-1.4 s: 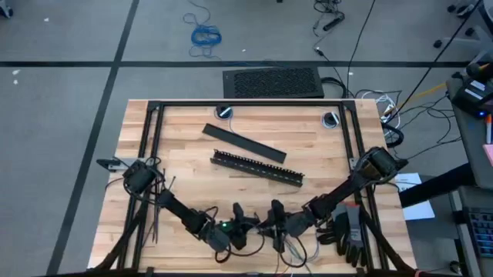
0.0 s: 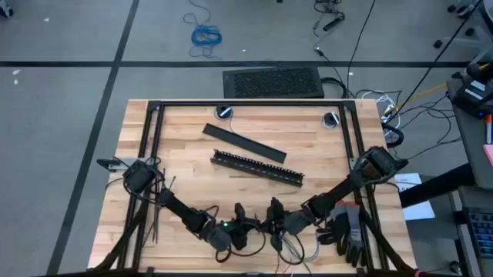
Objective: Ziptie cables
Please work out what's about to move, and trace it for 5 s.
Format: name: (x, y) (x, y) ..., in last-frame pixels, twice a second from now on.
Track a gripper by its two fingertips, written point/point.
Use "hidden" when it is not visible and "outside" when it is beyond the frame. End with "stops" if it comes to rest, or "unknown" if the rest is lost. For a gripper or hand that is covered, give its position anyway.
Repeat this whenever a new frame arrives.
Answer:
right gripper: (257, 225)/(258, 229) (258, 225)/(259, 231) (259, 225)/(260, 233) (260, 225)/(260, 235) (257, 218)/(257, 227) (255, 219)/(256, 227) (254, 219)/(255, 225) (254, 219)/(255, 222) (255, 217)/(256, 220) (252, 213)/(253, 215) (253, 211)/(254, 212)

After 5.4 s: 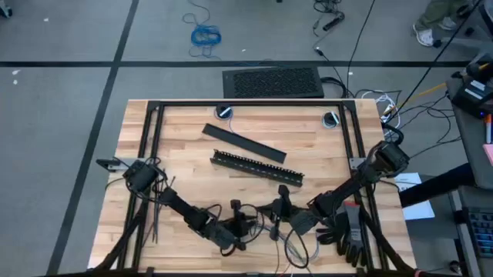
left gripper: (257, 216)/(257, 222) (248, 205)/(250, 210) (251, 209)/(254, 216) (252, 210)/(254, 216) (253, 208)/(254, 214) (255, 208)/(256, 214) (257, 210)/(258, 216) (257, 208)/(258, 214) (256, 210)/(257, 216) (258, 206)/(259, 214) (259, 212)/(260, 221)
right gripper: (256, 208)/(257, 209) (259, 208)/(259, 209) (258, 207)/(258, 209) (260, 210)/(260, 211) (263, 210)/(263, 212) (264, 209)/(264, 210) (262, 205)/(262, 207) (258, 205)/(258, 206) (261, 208)/(261, 209) (259, 215)/(260, 218) (264, 211)/(264, 220)

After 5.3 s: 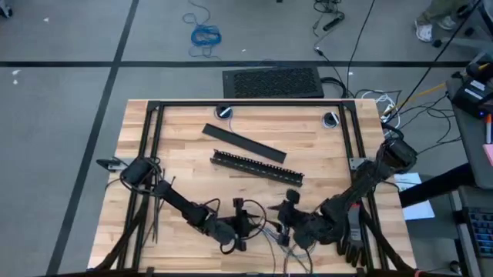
right gripper: (267, 208)/(267, 221) (267, 214)/(264, 225) (263, 217)/(261, 228) (261, 220)/(260, 231) (256, 219)/(256, 230) (256, 218)/(257, 226) (257, 216)/(258, 221) (258, 215)/(260, 217) stops

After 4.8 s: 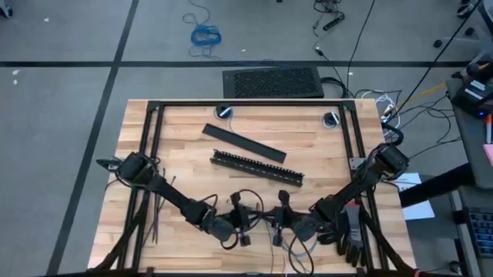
left gripper: (260, 212)/(261, 216) (261, 213)/(261, 215) (261, 213)/(261, 215) (261, 214)/(261, 216) (261, 214)/(261, 216) (261, 213)/(261, 216) (256, 209)/(259, 216) (251, 206)/(254, 211) (249, 201)/(252, 205) (253, 199)/(256, 204) (256, 198)/(258, 201)
right gripper: (259, 214)/(260, 216) (260, 212)/(261, 215) (263, 212)/(264, 215) (264, 212)/(262, 221) (263, 212)/(261, 221) (260, 212)/(261, 215) (258, 207)/(259, 209) (259, 200)/(260, 202) (260, 195)/(261, 198) stops

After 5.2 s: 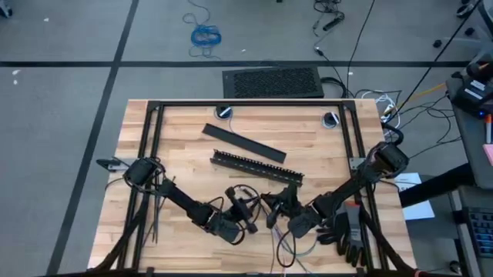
black zip tie: (257, 202) (257, 201) (259, 201) (261, 199) (261, 198) (263, 197) (264, 197) (265, 198) (267, 200) (271, 200) (273, 201)
left gripper: (257, 197)/(259, 200) (257, 199)/(258, 201) (257, 201)/(258, 202) (257, 203)/(257, 205) (257, 204)/(257, 206) (257, 205)/(257, 206) (257, 205)/(257, 206) (257, 207)/(258, 209) (254, 210)/(258, 216) (247, 207)/(255, 216) (244, 199)/(252, 207)
right gripper: (260, 195)/(261, 197) (261, 195)/(262, 196) (262, 193)/(263, 194) (267, 188)/(268, 190) (268, 185)/(269, 187) (270, 184)/(271, 186) (272, 183)/(273, 186) (272, 184)/(273, 186) (277, 183)/(278, 185) (283, 184)/(284, 186) (286, 186)/(287, 187)

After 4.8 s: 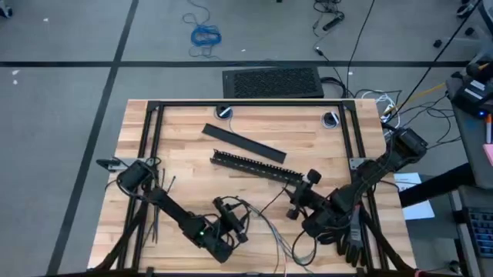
black zip tie: (272, 202) (273, 200) (275, 201) (240, 233) (237, 245) (237, 245) (237, 244) (246, 239) stops
left gripper: (241, 203)/(250, 212) (248, 192)/(254, 200) (246, 192)/(252, 200) (237, 193)/(244, 202) (231, 201)/(238, 209) (231, 199)/(239, 207) (236, 193)/(243, 201) (230, 191)/(237, 199) (229, 193)/(236, 201) (223, 191)/(230, 198) (218, 189)/(226, 196)
right gripper: (284, 188)/(285, 189) (288, 183)/(289, 185) (296, 188)/(297, 190) (309, 182)/(304, 189) (282, 213)/(281, 220) (270, 233)/(270, 238) (269, 228)/(270, 230) (275, 213)/(276, 215) (275, 223)/(276, 225) (278, 220)/(278, 227) (280, 218)/(280, 229)

